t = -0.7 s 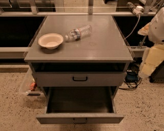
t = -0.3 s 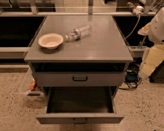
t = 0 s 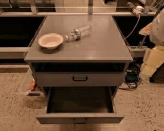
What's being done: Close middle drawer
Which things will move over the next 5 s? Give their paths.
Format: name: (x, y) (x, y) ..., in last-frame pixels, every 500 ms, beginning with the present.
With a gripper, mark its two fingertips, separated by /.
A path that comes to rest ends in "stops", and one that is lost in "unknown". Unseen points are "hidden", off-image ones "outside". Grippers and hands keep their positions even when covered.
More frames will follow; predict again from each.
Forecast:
grey drawer with black handle: (80, 106) (80, 106) (80, 106) (80, 106) (80, 106) (80, 106) (80, 106) (80, 104) (80, 100) (80, 100) (80, 98)
robot gripper: (139, 32)/(143, 77) (135, 57)/(139, 100) (131, 88)/(134, 120) (126, 115)/(128, 130) (120, 125)/(124, 130) (119, 129)/(121, 130) (120, 127)/(120, 128) (119, 120)/(119, 122) (117, 116)/(118, 118) (115, 113)/(115, 116) (110, 110)/(111, 112)

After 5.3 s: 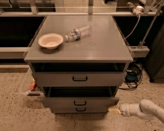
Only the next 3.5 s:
robot gripper: (108, 108)/(108, 110) (102, 103)/(102, 105) (99, 101)/(100, 103) (100, 101)/(101, 103) (104, 103)/(104, 105) (107, 105)/(108, 107) (108, 106)/(109, 108) (110, 104)/(107, 110)

